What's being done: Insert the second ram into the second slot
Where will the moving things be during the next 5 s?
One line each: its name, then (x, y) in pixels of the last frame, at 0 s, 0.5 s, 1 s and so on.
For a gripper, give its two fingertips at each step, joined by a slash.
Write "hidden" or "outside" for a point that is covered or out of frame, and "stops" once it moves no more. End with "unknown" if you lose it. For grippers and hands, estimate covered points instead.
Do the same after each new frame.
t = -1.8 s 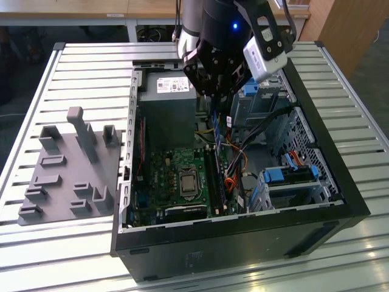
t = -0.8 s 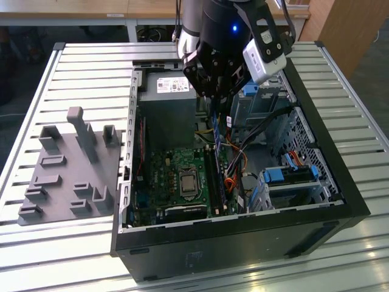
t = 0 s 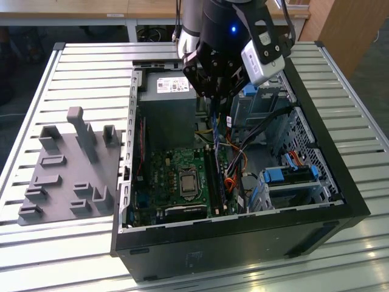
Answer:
blue RAM stick: (215, 120) (214, 121) (214, 123) (214, 124) (214, 125) (214, 126) (214, 128) (213, 129) stops
black robot gripper: (211, 116)/(216, 115) (211, 117)/(216, 116) (211, 118)/(216, 118) (211, 120)/(216, 119) (211, 121)/(216, 120) (211, 122)/(216, 121) (211, 123)/(216, 122) (211, 124)/(216, 123) stops

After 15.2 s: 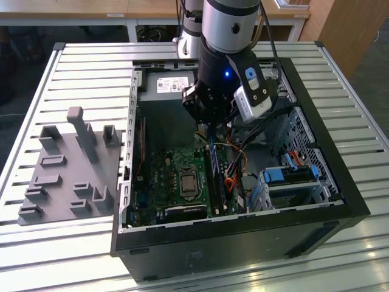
blue RAM stick: (212, 145) (212, 146) (212, 148) (211, 149) (211, 150) (211, 151) (211, 152) (211, 153) stops
black robot gripper: (209, 141)/(213, 140) (209, 141)/(213, 141) (209, 143)/(213, 142) (209, 144)/(213, 143) (209, 145)/(213, 144) (208, 146)/(213, 145) (208, 147)/(213, 146) (208, 147)/(213, 147) stops

